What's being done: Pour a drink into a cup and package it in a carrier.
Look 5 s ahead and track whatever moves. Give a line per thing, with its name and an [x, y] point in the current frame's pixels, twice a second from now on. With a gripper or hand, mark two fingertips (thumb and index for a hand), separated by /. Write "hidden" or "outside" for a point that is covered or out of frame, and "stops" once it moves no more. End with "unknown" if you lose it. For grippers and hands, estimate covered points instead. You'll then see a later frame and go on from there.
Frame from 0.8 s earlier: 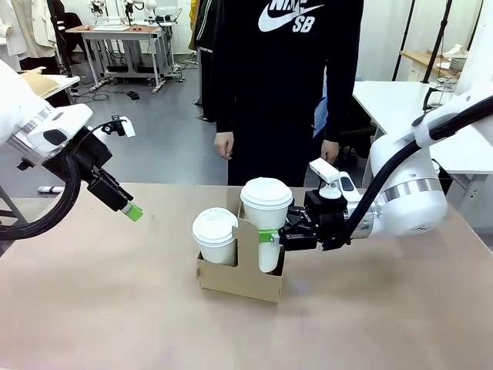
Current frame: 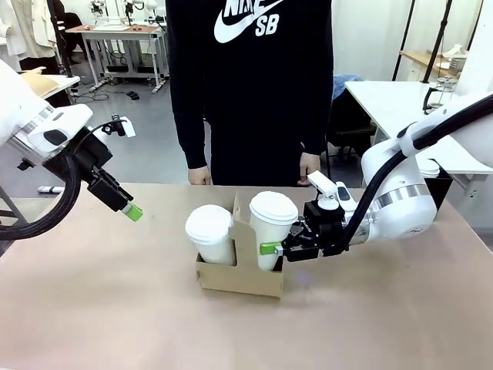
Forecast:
white lidded paper cup: [271, 230] [274, 232] [272, 241] [270, 245] [270, 245] [270, 245] [270, 245] [270, 245] [270, 245] [270, 245] [280, 219]
white lidded paper cup: [214, 240] [219, 242] [220, 242] [220, 242] [220, 242] [220, 242] [220, 242] [220, 242] [220, 242] [220, 242] [237, 218]
brown cardboard cup carrier: [240, 254] [241, 254] [241, 254] [241, 254] [241, 254] [241, 254] [241, 254] [241, 254] [241, 254] [241, 254] [254, 229]
hand on the left: [208, 185]/[204, 190] [209, 185]/[205, 190] [224, 185]/[221, 190] [232, 185]/[228, 190] [233, 184]/[229, 190] [234, 184]/[229, 190] [234, 184]/[230, 190] [234, 184]/[229, 190] [239, 181]/[235, 186] [253, 171]/[250, 178] [267, 156]/[263, 162]
hand on the right: [303, 181]/[302, 185] [303, 184]/[306, 187] [315, 183]/[318, 187] [322, 183]/[324, 187] [322, 184]/[326, 187] [323, 184]/[327, 187] [322, 183]/[325, 187] [320, 184]/[324, 187] [321, 184]/[324, 187] [321, 184]/[323, 187] outside
robot's right gripper: [250, 227]/[259, 247] [252, 228]/[262, 249] [251, 236]/[261, 260] [251, 234]/[263, 262] [265, 223]/[276, 248] [284, 222]/[296, 245] [347, 211]/[349, 231] [405, 207]/[390, 222] stops

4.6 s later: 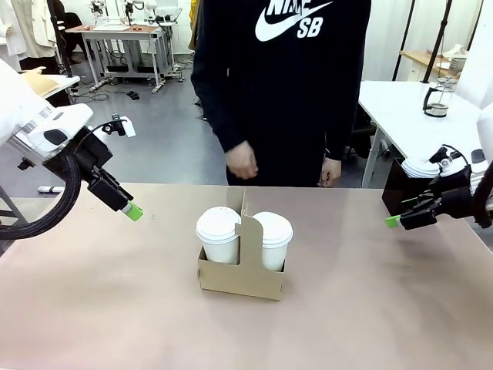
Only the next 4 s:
white lidded paper cup: [270, 245] [282, 213] [293, 181] [314, 151] [368, 131] [422, 110] [455, 98] stops
white lidded paper cup: [220, 242] [241, 213] [261, 183] [289, 155] [346, 134] [403, 113] [438, 100] stops
brown cardboard cup carrier: [241, 254] [257, 223] [273, 192] [297, 163] [355, 140] [413, 117] [448, 103] stops
hand on the left: [256, 170]/[253, 177] [270, 152]/[266, 159] [285, 135]/[279, 141] [308, 118]/[302, 124] [367, 101]/[366, 106] [426, 85]/[429, 88] [430, 91]/[436, 94] [353, 130]/[358, 133] [307, 153]/[311, 157]

